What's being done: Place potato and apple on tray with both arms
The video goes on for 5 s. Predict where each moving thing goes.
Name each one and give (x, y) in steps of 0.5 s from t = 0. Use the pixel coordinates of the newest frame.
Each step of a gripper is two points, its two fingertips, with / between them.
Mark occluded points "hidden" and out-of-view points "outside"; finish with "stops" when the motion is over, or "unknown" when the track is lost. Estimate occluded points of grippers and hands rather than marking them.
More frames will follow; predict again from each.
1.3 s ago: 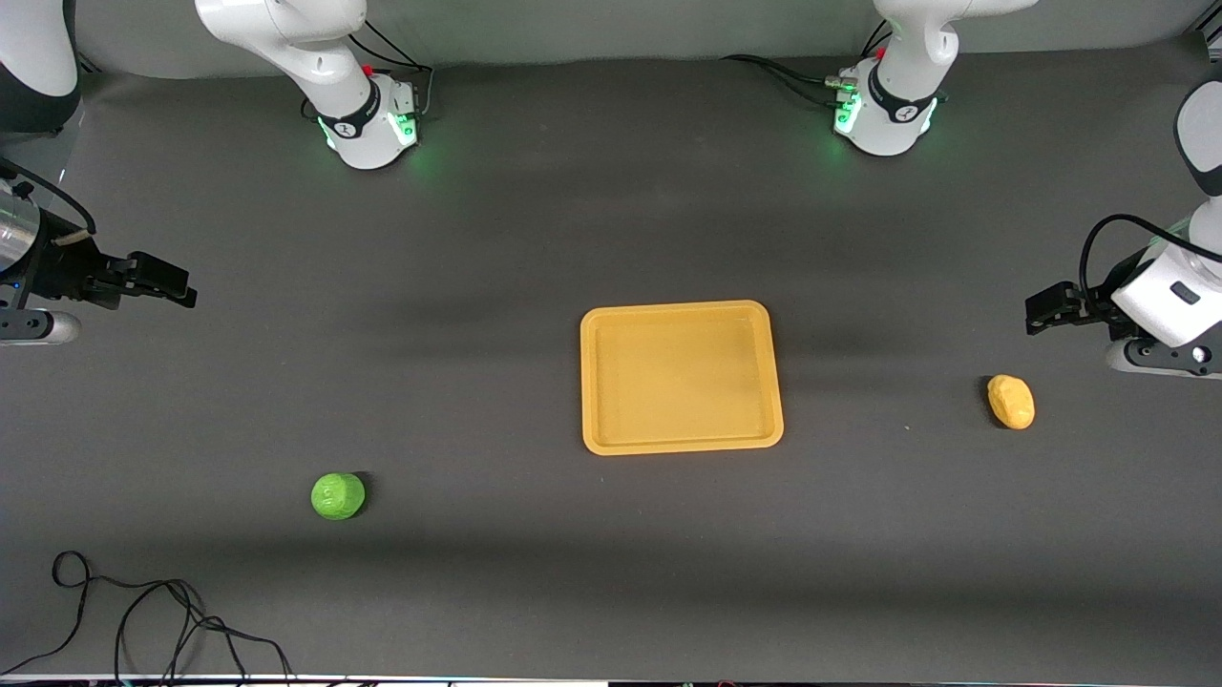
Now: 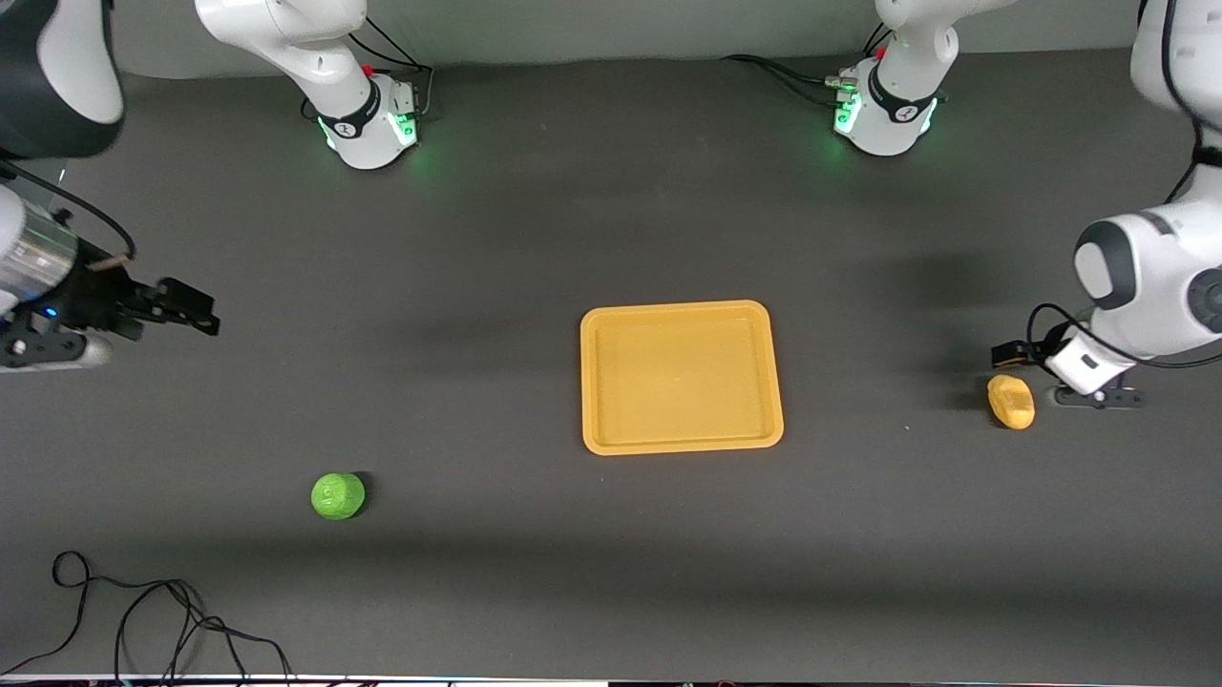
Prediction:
green apple: (338, 496) (338, 496) (338, 496) (338, 496) (338, 496) (337, 499) (293, 487) (222, 383) (255, 339) (453, 343) (645, 330)
yellow potato: (1010, 401) (1010, 401) (978, 401) (902, 402) (826, 402) (758, 385) (749, 375) stops
robot's left gripper: (996, 361)/(1047, 363) (993, 370)/(1043, 372) (995, 386)/(1040, 388) (995, 414)/(1025, 414) (859, 424)/(889, 419) (733, 368)/(762, 362) (730, 369)/(770, 361) (765, 399)/(816, 387) (982, 390)/(1052, 387) (1040, 350)/(1113, 349) (1028, 326)/(1102, 330)
robot's right gripper: (146, 336)/(216, 331) (163, 419)/(233, 415) (203, 459)/(270, 454) (274, 503)/(332, 498) (309, 492)/(360, 489) (322, 496)/(357, 494) (286, 490)/(324, 486) (205, 381)/(249, 377) (232, 328)/(274, 323) (434, 339)/(476, 339) (626, 322)/(667, 327)

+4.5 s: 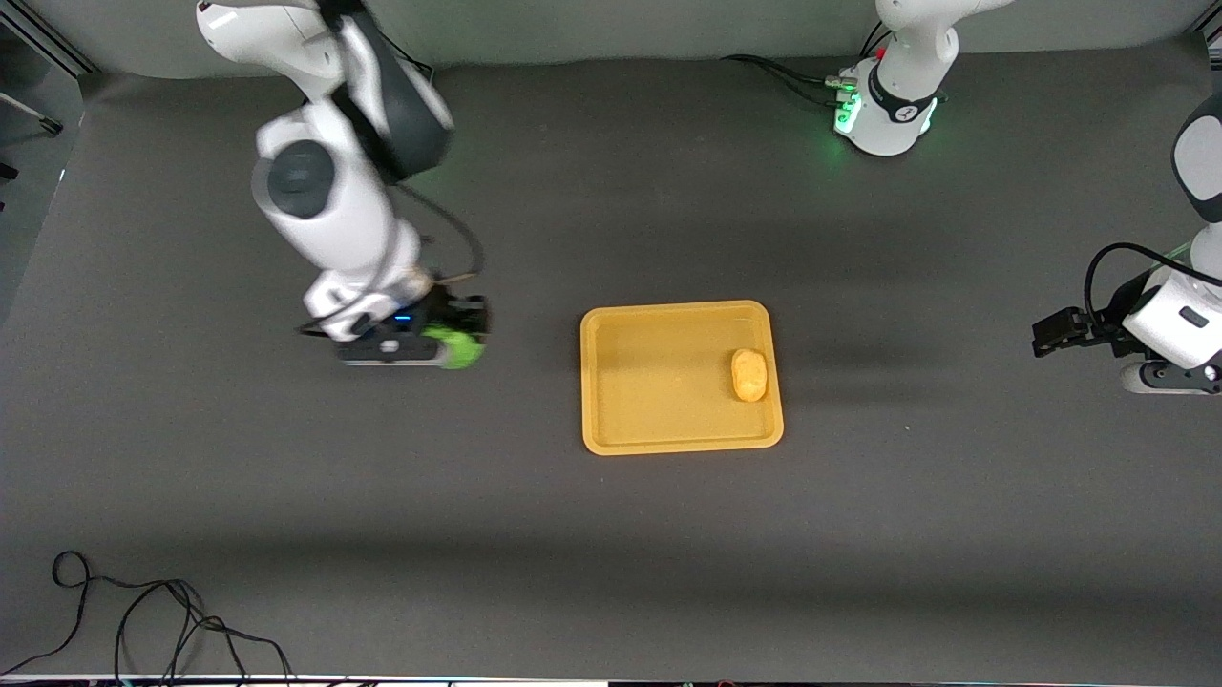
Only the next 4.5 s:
green apple: (453, 343) (645, 330) (668, 345) (670, 366) stops
robot's left gripper: (1040, 350)/(1113, 349) (1028, 326)/(1102, 330) (1088, 293)/(1172, 302) (1059, 280)/(1140, 291) (1078, 273)/(1161, 284) (1080, 272)/(1162, 284) (1072, 293)/(1153, 299) (1072, 310)/(1154, 314) (1077, 310)/(1159, 314) (1084, 312)/(1168, 315)
robot's right gripper: (434, 339)/(476, 339) (626, 322)/(667, 327) (651, 335)/(687, 341) (655, 361)/(689, 366) (649, 370)/(698, 378) (614, 334)/(673, 350) (471, 290)/(540, 307) (219, 306)/(293, 313) (93, 309)/(166, 311) (87, 309)/(160, 310)

